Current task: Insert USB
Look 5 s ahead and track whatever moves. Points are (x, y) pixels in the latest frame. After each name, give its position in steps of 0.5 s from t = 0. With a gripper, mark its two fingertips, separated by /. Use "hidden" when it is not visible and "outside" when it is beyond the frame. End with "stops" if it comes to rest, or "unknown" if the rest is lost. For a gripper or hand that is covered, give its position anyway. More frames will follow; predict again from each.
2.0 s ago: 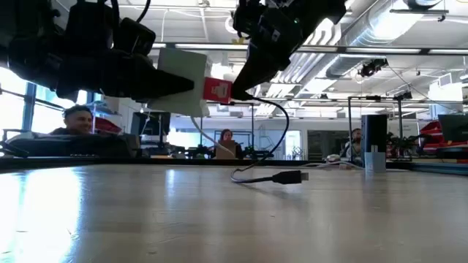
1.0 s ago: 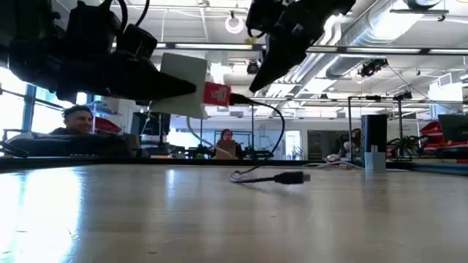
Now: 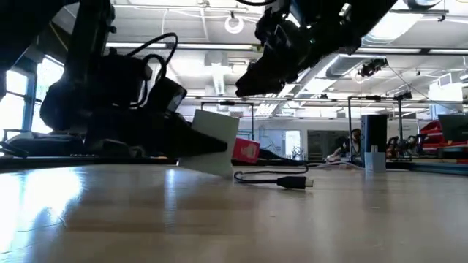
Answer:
left gripper: (227, 147)/(219, 146) (235, 147)/(226, 146) (231, 147)/(219, 145) (227, 134)/(213, 133) (224, 99)/(219, 103) (205, 27)/(200, 38) (206, 25)/(200, 35) (208, 20)/(201, 31) (209, 18)/(203, 29) (215, 23)/(208, 33) (220, 29)/(213, 37)
right gripper: (238, 96)/(235, 85) (216, 117)/(211, 112) (208, 123)/(200, 118) (213, 117)/(207, 113) (228, 103)/(224, 99) (287, 64)/(279, 58) (340, 120)/(326, 117) (378, 153)/(357, 151) (386, 159)/(365, 159) (384, 161)/(364, 161) (383, 163)/(362, 164)

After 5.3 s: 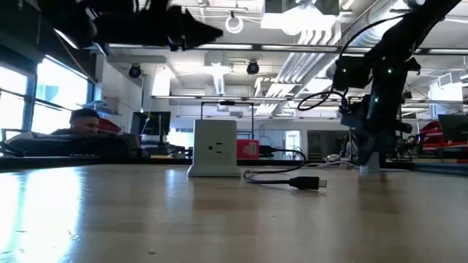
white USB charger: (370, 162) (318, 107) (277, 59) (247, 31) (241, 7) hidden hidden hidden hidden hidden hidden
left gripper: (223, 32)/(216, 39) (238, 49)/(230, 54) (251, 50)/(242, 54) (260, 37)/(246, 42) (259, 14)/(241, 23) outside outside outside outside outside outside
right gripper: (382, 164)/(361, 165) (325, 108)/(309, 107) (282, 66)/(267, 53) (251, 41)/(235, 23) (245, 15)/(233, 0) outside outside outside outside outside outside

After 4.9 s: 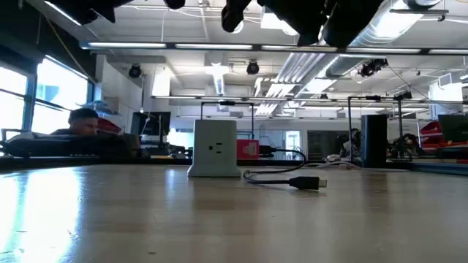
white USB cable: (347, 166) (347, 166) (347, 166) (347, 166) (347, 166) (347, 166) (347, 166) (347, 166) (347, 166) (337, 158) (326, 151)
left gripper: outside outside (228, 0)/(212, 0) outside outside (235, 31)/(227, 34) stops
right gripper: outside (223, 0)/(222, 0) (224, 0)/(225, 0) (235, 34)/(235, 21) (273, 89)/(269, 74) (325, 144)/(317, 140) (342, 165)/(332, 162) (342, 169)/(335, 167) (340, 169)/(337, 169) (340, 149)/(337, 148) (340, 129)/(337, 128)

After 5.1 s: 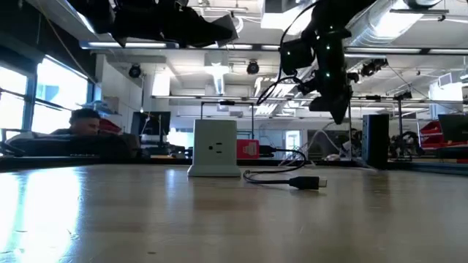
white USB charger: (224, 31) (225, 33) (227, 38) (233, 40) (240, 54) (244, 53) (243, 48) (243, 51) (242, 53) (243, 53) (246, 64)
white USB cable: (324, 149) (314, 150) (290, 139) (245, 113) (219, 104) (213, 104) (211, 106) (211, 109) (211, 112) (217, 111) (214, 123)
left gripper: (233, 34)/(225, 37) (233, 34)/(225, 38) (235, 37)/(224, 45) (243, 36)/(228, 49) (249, 44)/(235, 62) (253, 46)/(237, 59) (254, 46)/(235, 53) (253, 49)/(235, 55) (252, 51)/(234, 57) (254, 53)/(235, 58) (257, 66)/(238, 67)
right gripper: (340, 125)/(337, 123) (332, 129)/(329, 128) (310, 104)/(307, 103) (268, 42)/(265, 39) (243, 22)/(242, 19) (236, 25)/(235, 21) (235, 26)/(233, 22) (235, 28)/(234, 24) (237, 31)/(235, 27) (233, 26)/(231, 21) (229, 47)/(227, 43)

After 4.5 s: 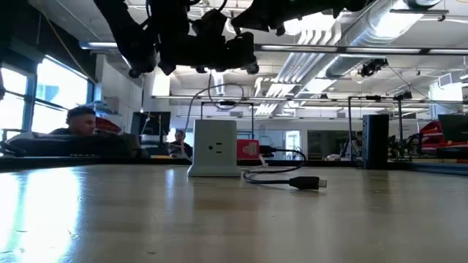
white USB charger: (243, 53) (246, 64) (246, 64) (244, 62) (245, 77) (246, 96) (247, 101) (247, 106) (248, 104) (251, 99) (253, 94)
white USB cable: (217, 111) (214, 123) (213, 124) (219, 101) (230, 112) (245, 128) (252, 137) (252, 137) (252, 135) (250, 133) (248, 130)
left gripper: (254, 53)/(235, 58) (257, 66)/(238, 67) (257, 66)/(238, 67) (253, 62)/(235, 66) (254, 76)/(236, 80) (255, 98)/(237, 100) (257, 104)/(238, 105) (258, 109)/(239, 111) (259, 108)/(240, 109) (261, 102)/(243, 104) (263, 97)/(245, 99)
right gripper: (233, 26)/(231, 21) (229, 47)/(227, 43) (232, 46)/(230, 42) (260, 33)/(257, 29) (281, 83)/(279, 80) (312, 136)/(310, 133) (330, 158)/(326, 155) (313, 139)/(306, 132) (277, 93)/(266, 80) (271, 99)/(260, 81) (265, 106)/(254, 82)

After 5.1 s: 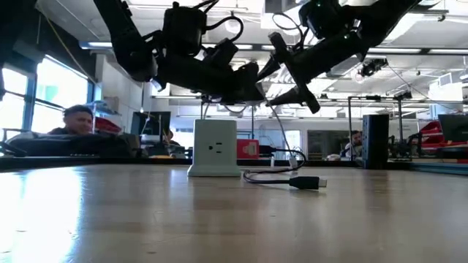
white USB charger: (253, 94) (252, 95) (252, 95) (252, 97) (253, 99) (254, 101) (256, 95) (257, 91) (259, 86) (260, 83) (261, 82)
left gripper: (263, 97)/(245, 99) (262, 98)/(244, 100) (262, 98)/(244, 100) (262, 100)/(244, 102) (262, 102)/(244, 104) (262, 103)/(245, 105) (262, 97)/(248, 98) (263, 93)/(250, 94) (264, 88)/(252, 89) (265, 85)/(253, 86) (265, 84)/(253, 85)
right gripper: (265, 106)/(254, 82) (265, 103)/(254, 83) (265, 102)/(254, 83) (266, 103)/(255, 84) (269, 106)/(257, 88) (272, 110)/(260, 93) (284, 95)/(271, 82) (305, 115)/(293, 109) (295, 146)/(289, 143) (286, 157)/(282, 154) (281, 155)/(277, 152)

